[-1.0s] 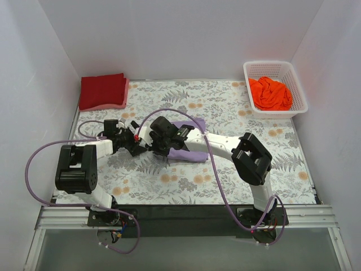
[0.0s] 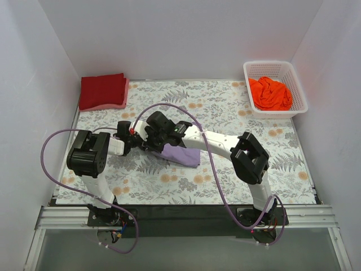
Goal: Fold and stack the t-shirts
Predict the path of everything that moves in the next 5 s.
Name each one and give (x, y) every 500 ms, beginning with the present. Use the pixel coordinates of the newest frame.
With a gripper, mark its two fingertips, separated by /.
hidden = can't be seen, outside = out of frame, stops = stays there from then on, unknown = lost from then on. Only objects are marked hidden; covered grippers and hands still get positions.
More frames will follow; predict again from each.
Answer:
folded purple t-shirt: (178, 143) (168, 133) (150, 109) (135, 91) (129, 85) (124, 78) (123, 77) (114, 78) (110, 82) (108, 87) (107, 88)
robot's left gripper: (161, 142)/(162, 139) (157, 128)/(158, 127) (142, 97)/(143, 97) (127, 83)/(128, 83) (122, 75)/(124, 75) (120, 68)/(121, 68) (117, 67)/(118, 67) (106, 69)/(107, 69) (97, 74)/(99, 74) (80, 68)/(94, 70) (101, 60)/(118, 62)
robot's right gripper: (149, 150)/(149, 150) (154, 151)/(160, 136) (181, 137)/(190, 124) (183, 141)/(191, 128) (183, 141)/(191, 128) (183, 142)/(192, 129) (183, 142)/(192, 129) (183, 143)/(192, 130) (183, 146)/(191, 134) (181, 141)/(190, 129) (208, 116)/(221, 105)

